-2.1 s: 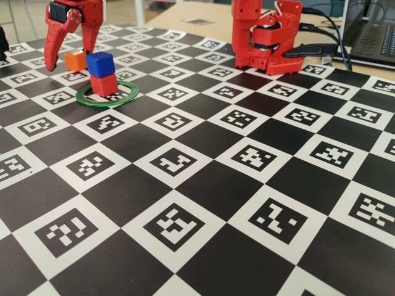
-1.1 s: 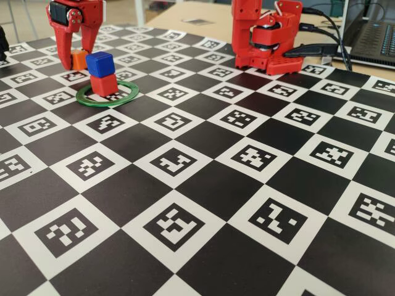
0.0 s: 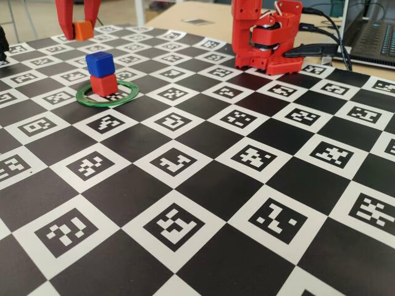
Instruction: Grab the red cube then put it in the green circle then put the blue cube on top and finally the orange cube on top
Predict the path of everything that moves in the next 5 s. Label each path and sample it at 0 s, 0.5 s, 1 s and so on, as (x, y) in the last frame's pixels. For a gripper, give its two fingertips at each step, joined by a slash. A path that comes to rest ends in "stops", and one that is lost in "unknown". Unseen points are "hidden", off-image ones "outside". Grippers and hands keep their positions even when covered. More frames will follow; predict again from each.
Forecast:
orange cube: (82, 31) hidden hidden hidden (106, 3) (103, 13) (99, 24) (98, 30) stops
red gripper: (70, 39)/(90, 30) outside outside outside (89, 13)/(115, 5) (86, 24)/(112, 15) (83, 34)/(109, 26) (82, 41)/(108, 33) stops

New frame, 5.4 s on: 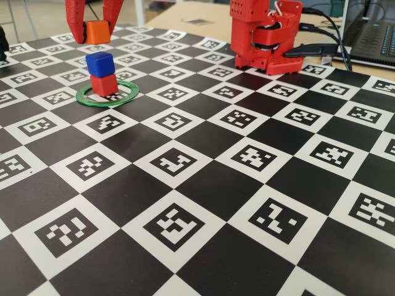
orange cube: (97, 32) (98, 36) (100, 40) (99, 41) stops
red gripper: (81, 43)/(107, 35) (83, 47)/(109, 39) (84, 51)/(111, 42) (80, 53)/(111, 44) (74, 54)/(111, 46) (68, 55)/(111, 47) (72, 55)/(122, 49) (73, 0)/(120, 9) (143, 9)/(136, 4) (175, 39)/(173, 36) (201, 71)/(198, 70)

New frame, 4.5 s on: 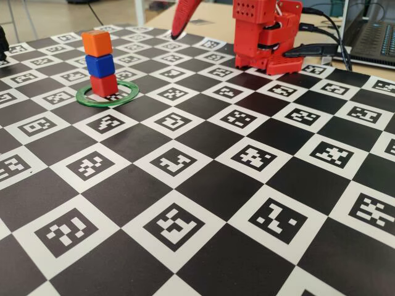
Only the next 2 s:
red gripper: (175, 39)/(173, 36) (201, 71)/(198, 70) (212, 83)/(209, 82) stops

